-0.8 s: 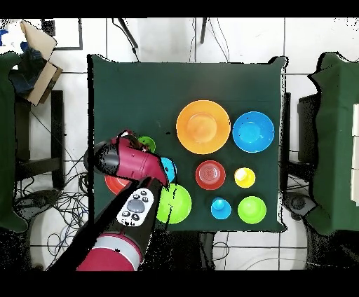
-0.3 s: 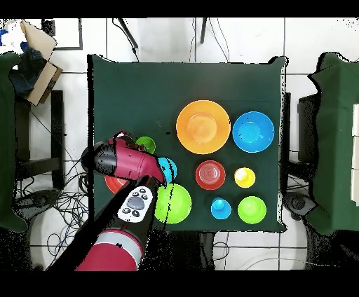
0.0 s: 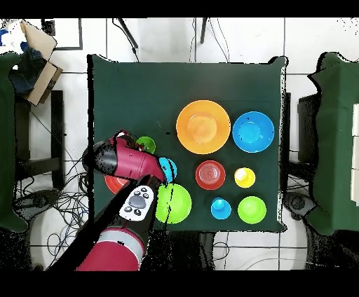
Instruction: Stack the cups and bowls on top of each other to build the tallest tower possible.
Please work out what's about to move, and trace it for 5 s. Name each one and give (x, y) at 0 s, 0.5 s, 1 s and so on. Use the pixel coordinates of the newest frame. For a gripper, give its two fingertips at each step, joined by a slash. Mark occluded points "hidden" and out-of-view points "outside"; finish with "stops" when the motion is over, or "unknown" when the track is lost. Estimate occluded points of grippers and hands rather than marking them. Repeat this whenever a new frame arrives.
small green cup: (145, 146) (145, 146) (145, 146) (147, 144) (148, 142) (141, 151) (143, 154) (168, 160) (202, 171) (212, 177) (208, 177)
gripper: (134, 134)/(142, 141) (135, 136)/(143, 143) (138, 134)/(145, 141) (139, 128)/(146, 134) (143, 133)/(143, 133) (133, 143)/(133, 143) (136, 145)/(136, 145) (159, 149)/(159, 149) (203, 163)/(203, 163) (208, 170)/(208, 170) (202, 170)/(202, 170)

